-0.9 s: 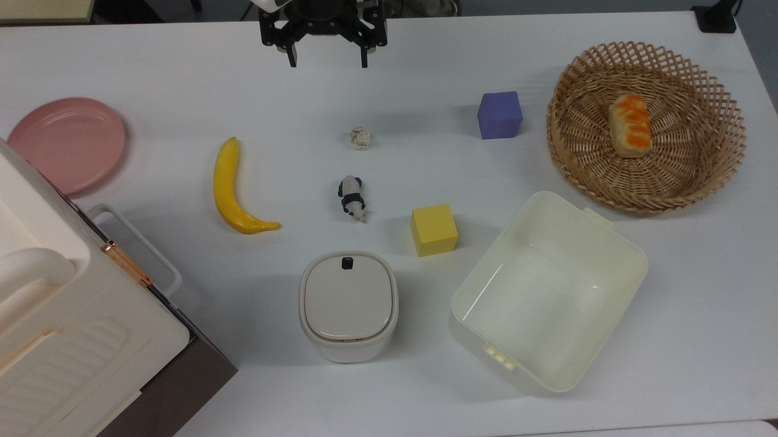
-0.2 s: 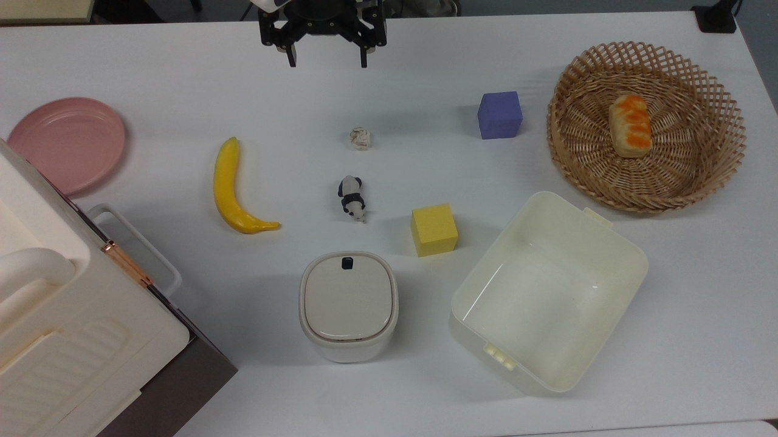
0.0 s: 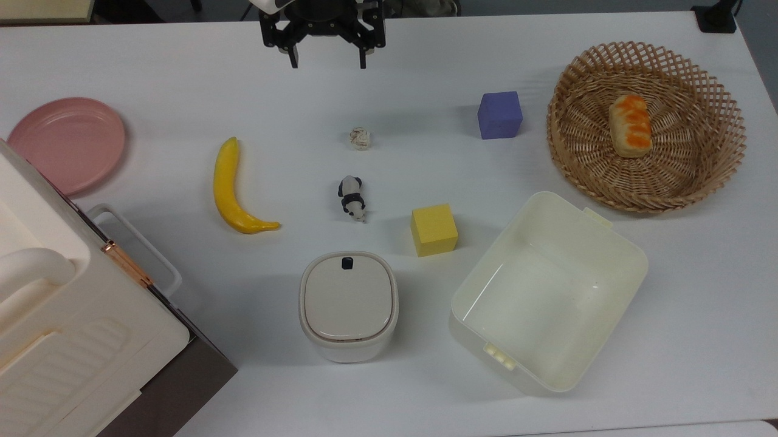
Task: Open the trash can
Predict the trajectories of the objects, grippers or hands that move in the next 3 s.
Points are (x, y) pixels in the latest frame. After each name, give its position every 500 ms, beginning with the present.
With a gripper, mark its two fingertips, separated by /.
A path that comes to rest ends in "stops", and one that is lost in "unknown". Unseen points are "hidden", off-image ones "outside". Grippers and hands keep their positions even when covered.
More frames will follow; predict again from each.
gripper: (300, 66)/(363, 66) (320, 75)/(346, 74) (329, 121)/(337, 120) (345, 193)/(352, 193) (344, 269)/(350, 269) (346, 281)/(352, 281) (330, 196)/(342, 197)

